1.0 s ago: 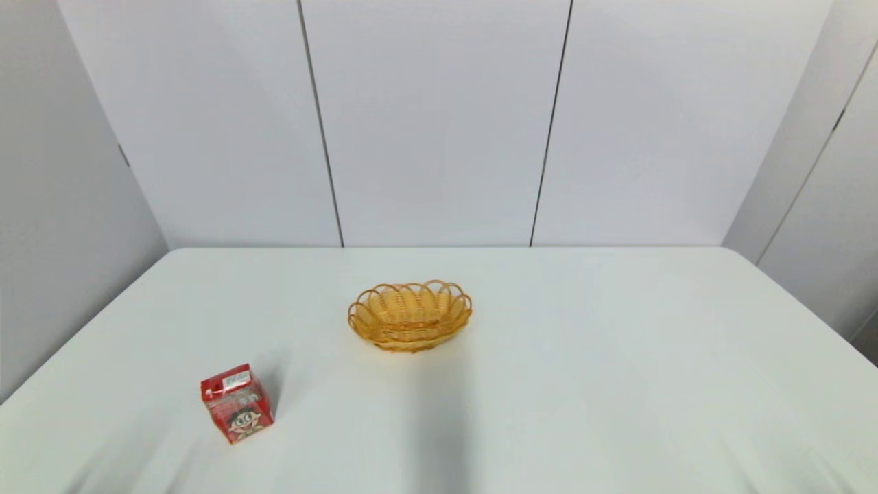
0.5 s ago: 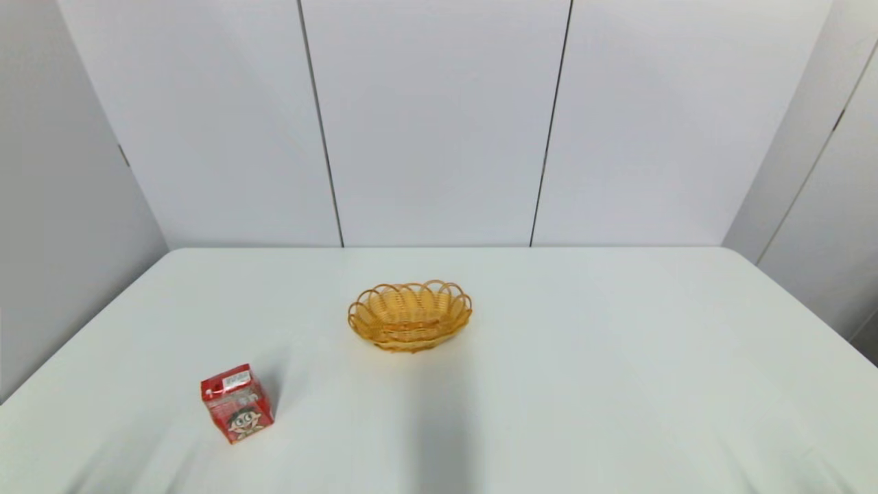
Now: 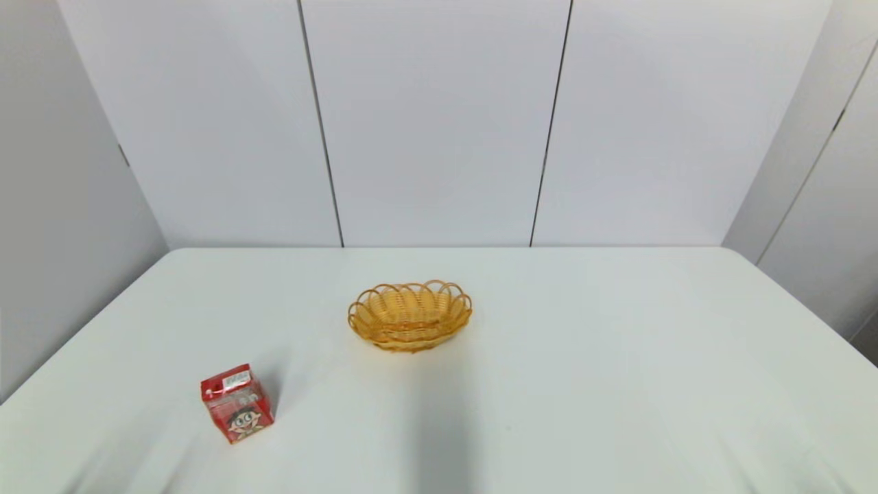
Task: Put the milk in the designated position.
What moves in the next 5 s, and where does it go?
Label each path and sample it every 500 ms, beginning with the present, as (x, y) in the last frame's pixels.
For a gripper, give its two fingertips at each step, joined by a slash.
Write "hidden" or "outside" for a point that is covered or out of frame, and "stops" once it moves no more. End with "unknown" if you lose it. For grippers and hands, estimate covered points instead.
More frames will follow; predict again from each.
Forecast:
red milk carton: (237, 403) (237, 403) (237, 403) (237, 403) (237, 403) (237, 403) (237, 403) (237, 403) (236, 403) (233, 370) (242, 258)
black robot gripper: outside (123, 380)/(23, 346) (209, 392)/(161, 328) (223, 403)/(207, 325) (222, 422)/(212, 346) (228, 448)/(219, 371) (244, 453)/(225, 377) (257, 434)/(247, 369) (263, 418)/(257, 371) (260, 381)/(251, 352) (268, 268)/(257, 247)

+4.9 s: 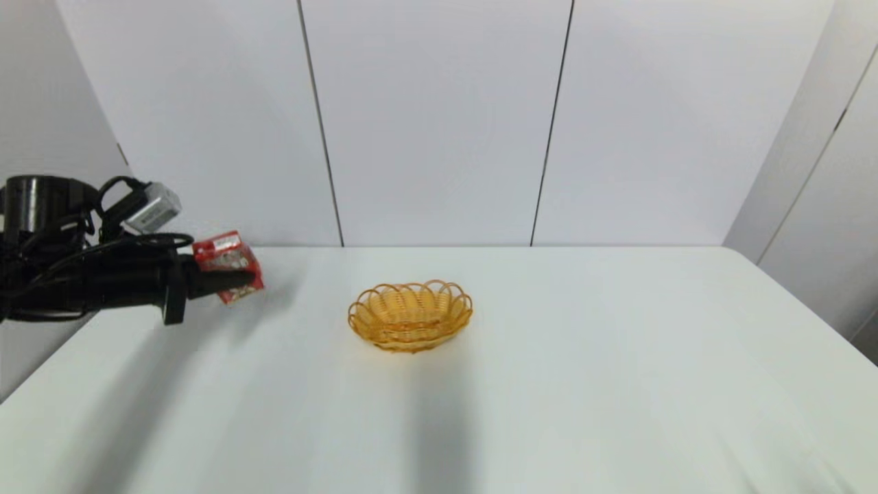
red milk carton: (228, 266) (329, 209) (383, 213) (402, 235) (406, 250) stops
black robot gripper: (255, 276)/(244, 254) (349, 220)/(338, 203) (399, 224)/(390, 209) (416, 244)/(409, 231) (419, 261)/(410, 243) (419, 272)/(404, 244) (359, 279)/(338, 246) (299, 285)/(271, 248) (199, 331)/(140, 288) outside outside

